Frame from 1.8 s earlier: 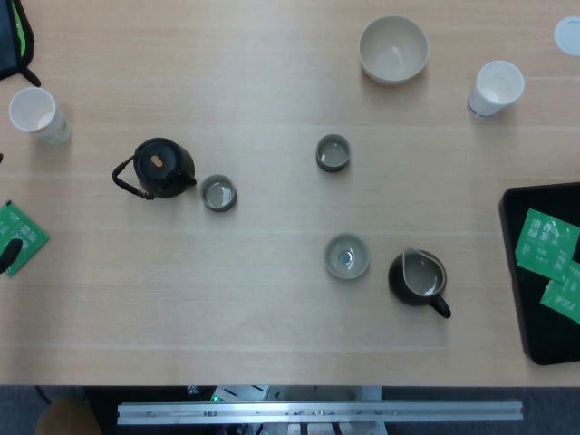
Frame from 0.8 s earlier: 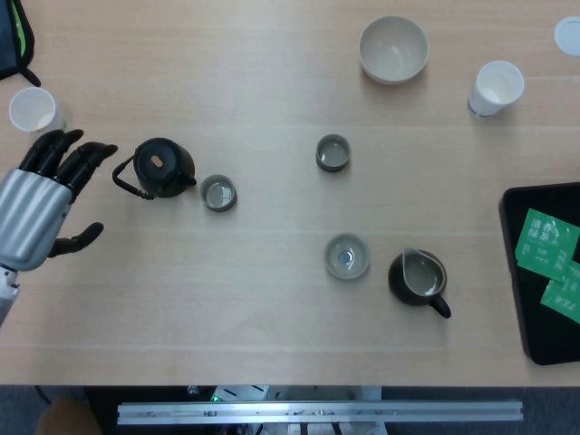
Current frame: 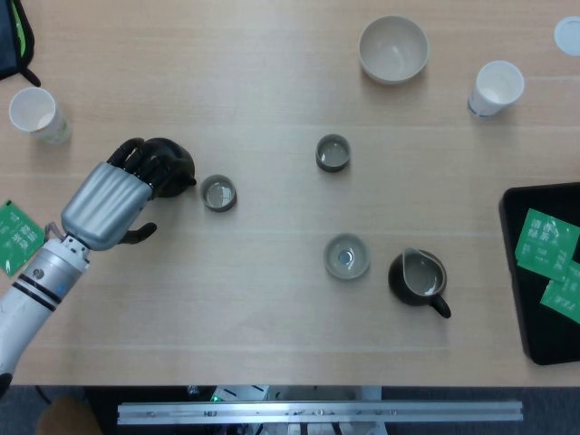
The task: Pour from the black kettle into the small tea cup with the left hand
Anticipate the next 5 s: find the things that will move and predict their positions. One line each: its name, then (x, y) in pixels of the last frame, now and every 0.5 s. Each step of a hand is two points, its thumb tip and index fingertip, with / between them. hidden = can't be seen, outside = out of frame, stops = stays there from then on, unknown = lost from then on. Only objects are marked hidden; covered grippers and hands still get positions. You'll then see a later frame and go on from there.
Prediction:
black kettle: (162, 169) (162, 169) (162, 169) (162, 168) (164, 168) (167, 168) (169, 169) (169, 169) (171, 169) stops
left robot hand: (154, 226)/(181, 164) (158, 214)/(189, 152) (152, 192)/(185, 131) (150, 178)/(184, 118) (152, 169)/(181, 127) (162, 165)/(189, 130) (166, 163)/(185, 139) (168, 162)/(181, 143) (175, 161)/(186, 143) (182, 161)/(189, 145) (182, 162)/(183, 149)

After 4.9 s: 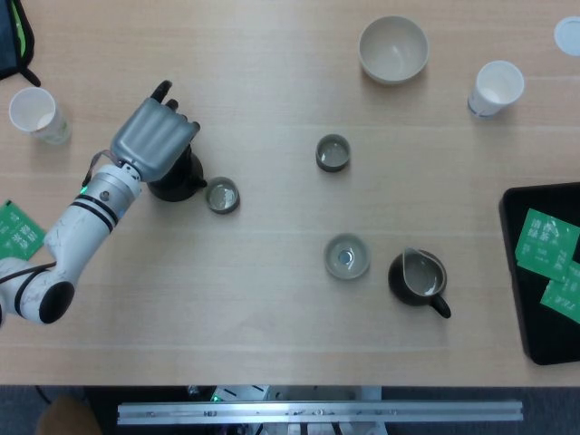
black kettle: (174, 170) (174, 170) (170, 176) (166, 183) (161, 184) (151, 191) (149, 188) (148, 182) (148, 180) (152, 182) (153, 183)
left robot hand: (182, 161)/(184, 149) (179, 163)/(177, 150) (179, 169)/(175, 157) (179, 177)/(175, 161) (173, 179)/(166, 163) (166, 184)/(156, 168) (162, 183)/(151, 165) (161, 179)/(148, 161) (169, 184)/(149, 161) (193, 198)/(151, 165) (195, 203)/(152, 169)

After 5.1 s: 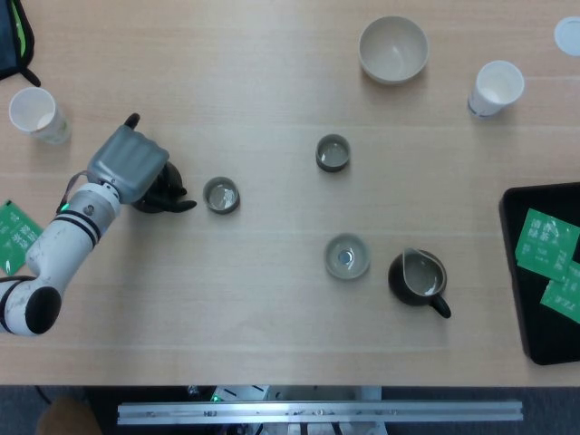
black kettle: (153, 183) (133, 178) (125, 171) (133, 165) (135, 159) (138, 154) (152, 165) (168, 172) (172, 170) (169, 167) (165, 165)
left robot hand: (195, 204)/(152, 169) (195, 182)/(143, 157) (172, 138)/(132, 143) (170, 126)/(136, 138) (173, 132)/(138, 136) (160, 130)/(134, 133) (177, 145)/(153, 146) (196, 157)/(175, 157) (204, 162)/(185, 160) (204, 164)/(187, 162) (204, 166)/(188, 165)

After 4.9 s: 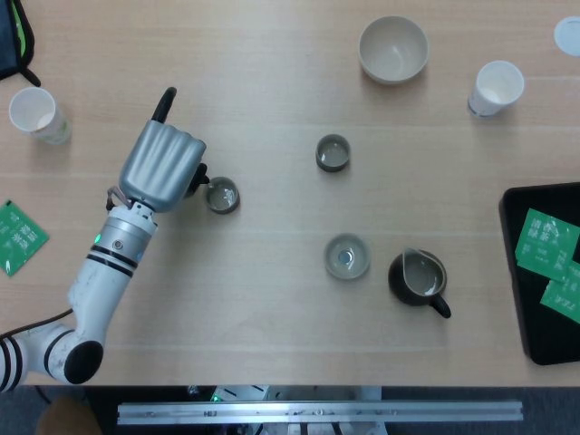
black kettle: (166, 166) (163, 164) (161, 162) (158, 160) (156, 158) (161, 160) (167, 166) (161, 159) (141, 163) (134, 164) (136, 168)
left robot hand: (204, 166)/(188, 164) (205, 168)/(188, 167) (205, 169)/(188, 169) (202, 172)/(187, 170) (200, 172)/(186, 170) (200, 169)/(185, 167) (199, 164)/(182, 162) (172, 146)/(157, 148) (152, 144)/(137, 149) (145, 144)/(130, 152) (151, 152)/(137, 148)

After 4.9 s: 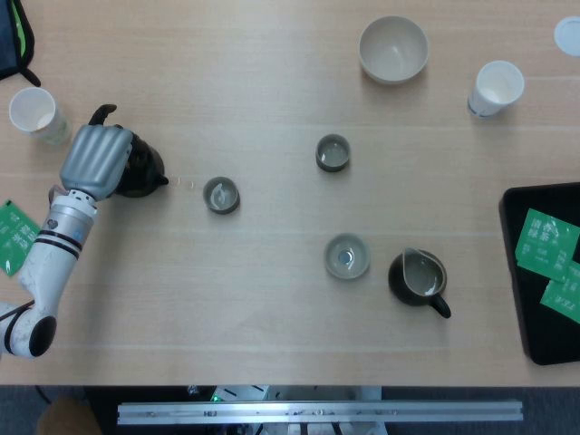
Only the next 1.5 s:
left robot hand: (145, 150)/(130, 152) (173, 160)/(169, 131) (112, 179)/(127, 117) (33, 182)/(31, 131)

